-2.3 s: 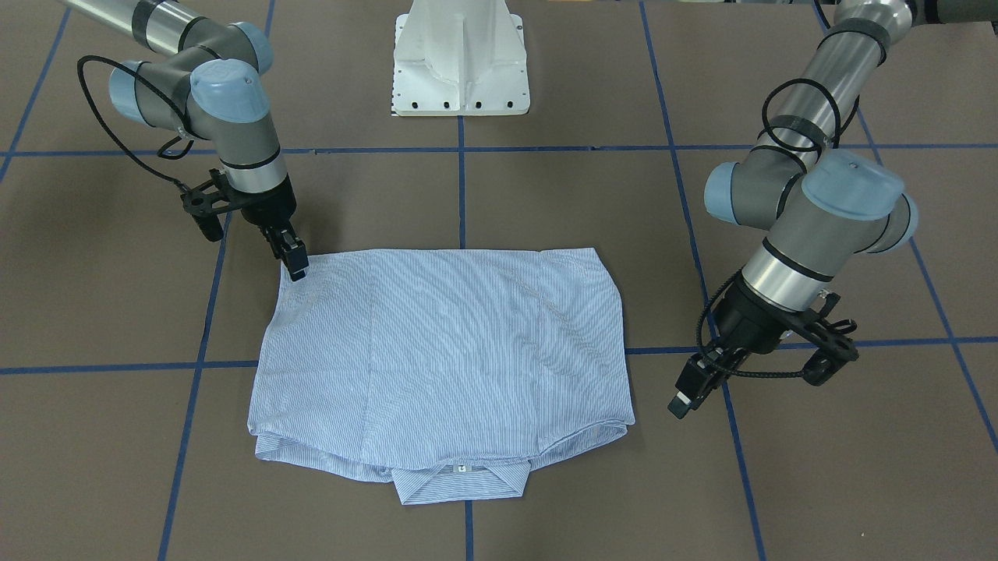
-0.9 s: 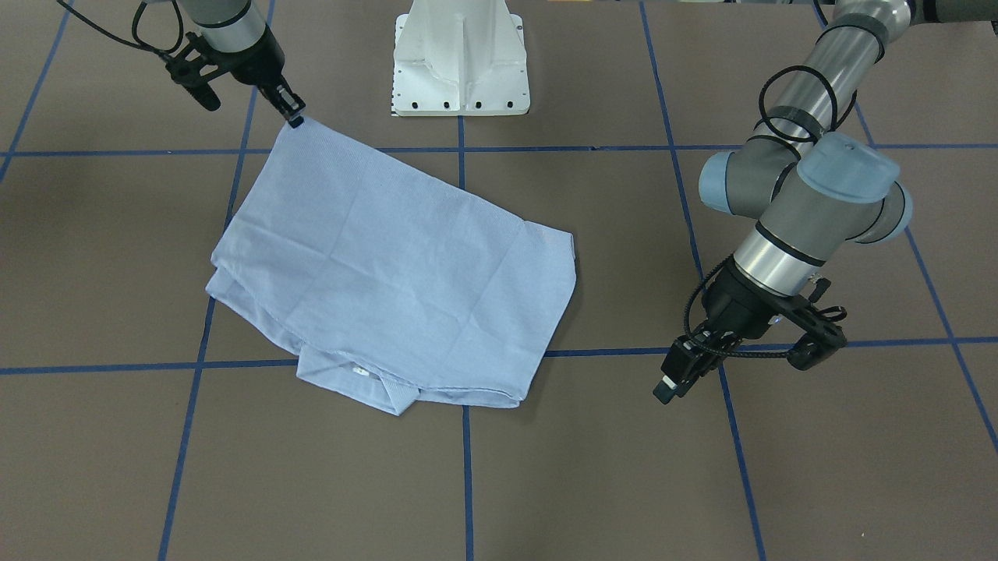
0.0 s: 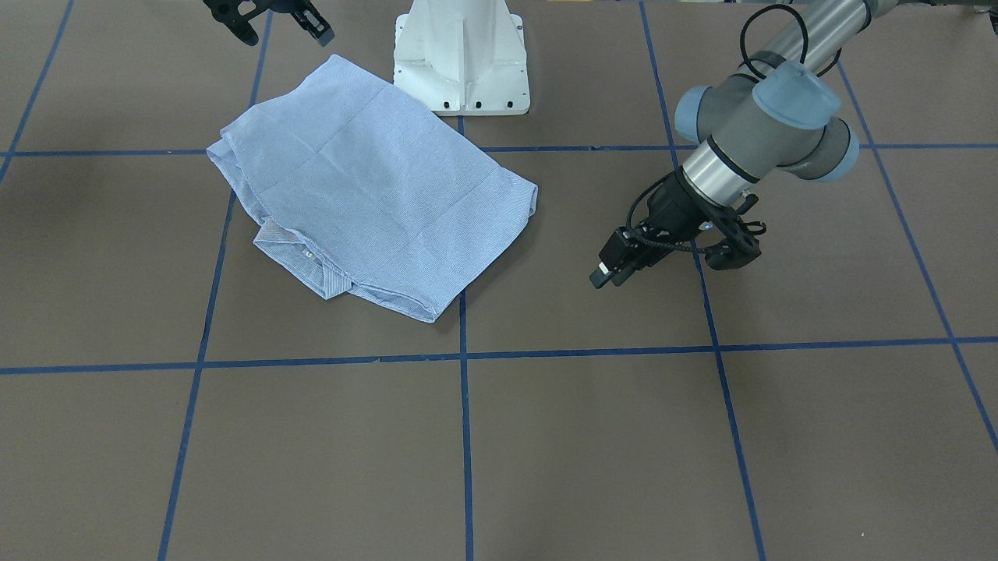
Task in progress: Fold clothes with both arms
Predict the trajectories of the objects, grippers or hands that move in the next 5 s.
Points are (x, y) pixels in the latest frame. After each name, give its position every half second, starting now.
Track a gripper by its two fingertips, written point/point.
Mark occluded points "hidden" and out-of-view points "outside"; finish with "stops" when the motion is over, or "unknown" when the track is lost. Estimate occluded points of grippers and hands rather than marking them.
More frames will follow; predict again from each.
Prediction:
light blue striped shirt: (371, 190) (371, 190) (371, 190) (378, 193) (388, 198) (418, 228) (440, 259) (458, 287) (475, 314) stops
robot's left gripper: (611, 282)/(594, 284) (576, 226)/(556, 227) (546, 200)/(525, 201) (540, 196)/(524, 197) (538, 202)/(537, 202) (570, 257)/(569, 257) (606, 395)/(606, 395) (613, 461)/(605, 463) (672, 429)/(642, 432) (691, 411)/(662, 412) (694, 410)/(665, 412)
robot's right gripper: (326, 44)/(305, 22) (330, 154)/(299, 115) (311, 205)/(278, 167) (312, 211)/(279, 173) (312, 211)/(279, 173) (312, 210)/(279, 173) (311, 215)/(278, 177) (327, 240)/(294, 205) (384, 221)/(348, 193) (413, 199)/(381, 175) (411, 193)/(383, 165)

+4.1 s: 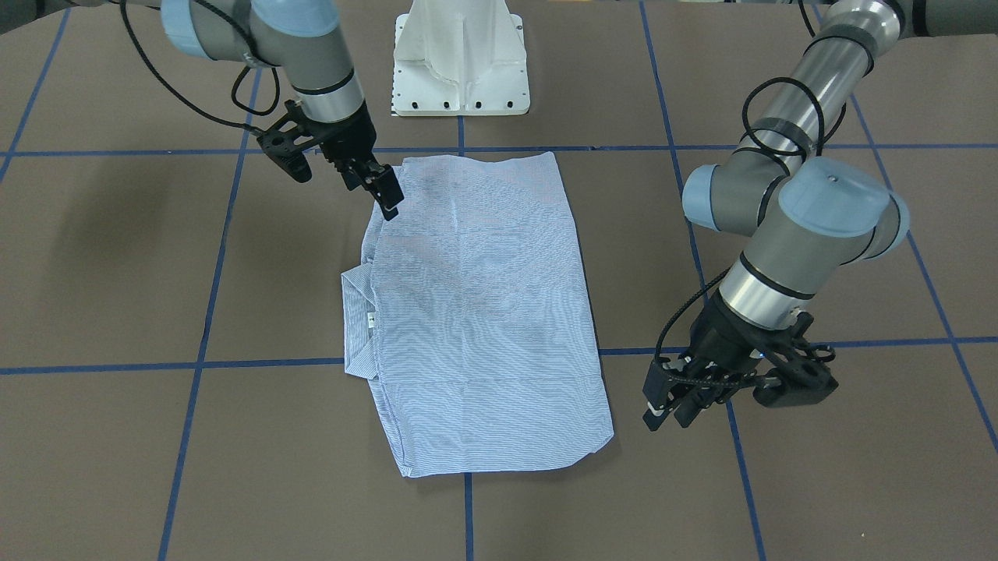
light blue striped shirt: (477, 318) (477, 318) (477, 318) (477, 318) (477, 318) (477, 318) (476, 313) (474, 307) (473, 302) stops
robot's left gripper: (678, 423)/(649, 426) (692, 411)/(663, 412) (694, 410)/(665, 412) (694, 410)/(665, 412) (696, 409)/(668, 412) (701, 408)/(673, 410) (699, 398)/(672, 400) (631, 276)/(610, 277) (575, 168)/(559, 171) (562, 147)/(547, 152) (560, 141)/(544, 147)
robot's right gripper: (392, 217)/(357, 189) (413, 198)/(381, 173) (411, 192)/(384, 164) (410, 187)/(385, 159) (411, 184)/(387, 157) (405, 178)/(398, 169) (404, 169)/(404, 169) (402, 152)/(401, 152) (402, 142)/(401, 141) stops

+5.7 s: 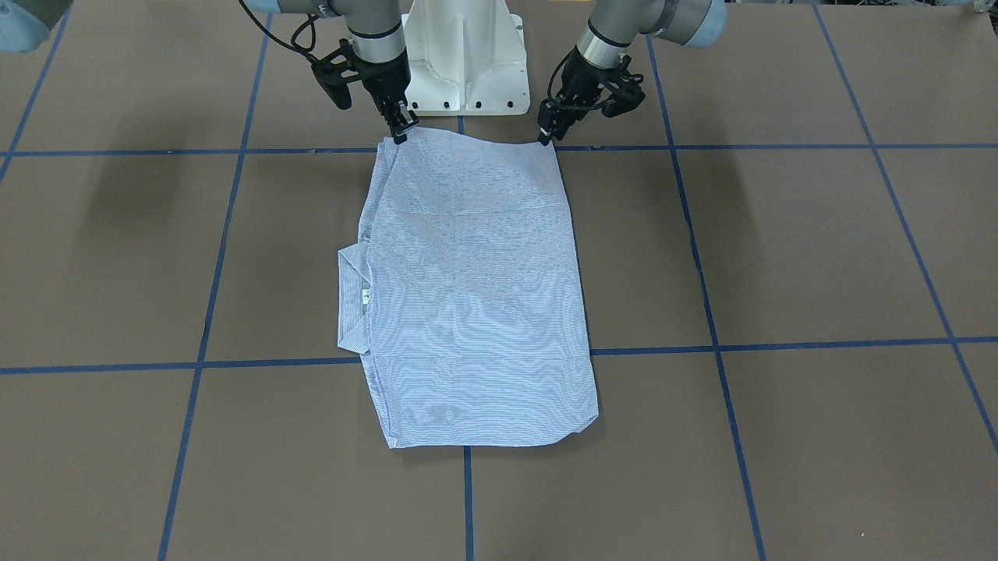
light blue striped shirt: (471, 296) (471, 296) (471, 296) (469, 288) (467, 304) (471, 331) (477, 356) (478, 369) (479, 381) stops
robot's left gripper: (555, 140)/(542, 144) (549, 142)/(545, 143) (545, 140)/(544, 140) (534, 112)/(534, 112) (541, 174)/(541, 174) (580, 282)/(580, 282) (587, 356)/(587, 356) (589, 411)/(589, 412) (628, 441)/(603, 453) (660, 413)/(612, 427) (755, 370)/(697, 358)
robot's right gripper: (400, 142)/(400, 142) (400, 141)/(400, 141) (399, 141)/(399, 141) (394, 131)/(394, 131) (378, 173)/(378, 172) (369, 264)/(369, 264) (386, 352)/(386, 352) (383, 403)/(382, 402) (375, 465)/(346, 432) (335, 482)/(288, 438) (157, 463)/(101, 433)

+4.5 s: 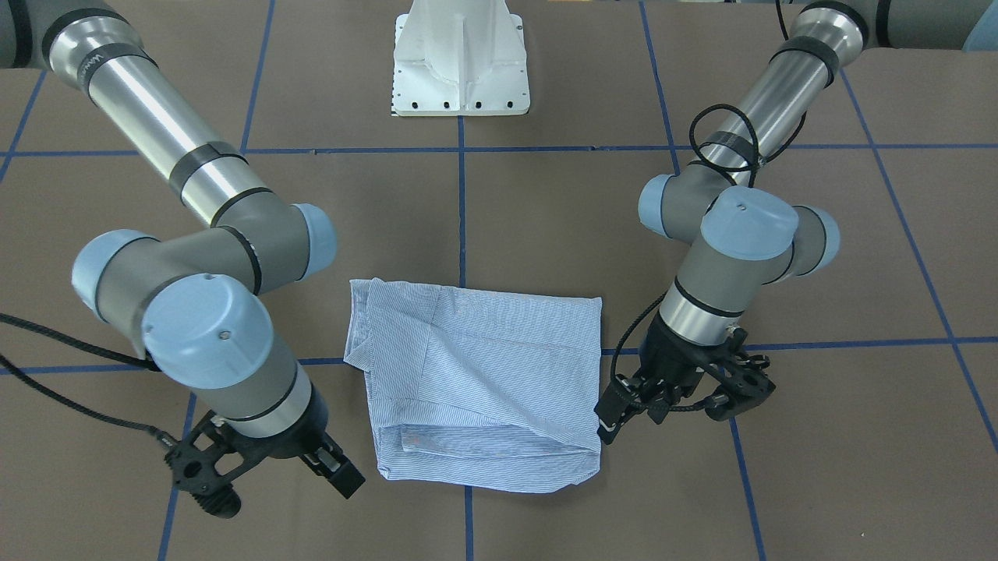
robot's left gripper: (661, 412)/(613, 426) (757, 369)/(699, 358) (909, 318)/(839, 292) outside/(954, 229) outside/(979, 186) outside/(985, 187) outside/(988, 190) outside/(989, 189) outside/(986, 187) stops
robot's right gripper: (332, 482)/(285, 438) (153, 462)/(97, 433) outside outside outside outside outside outside outside outside outside

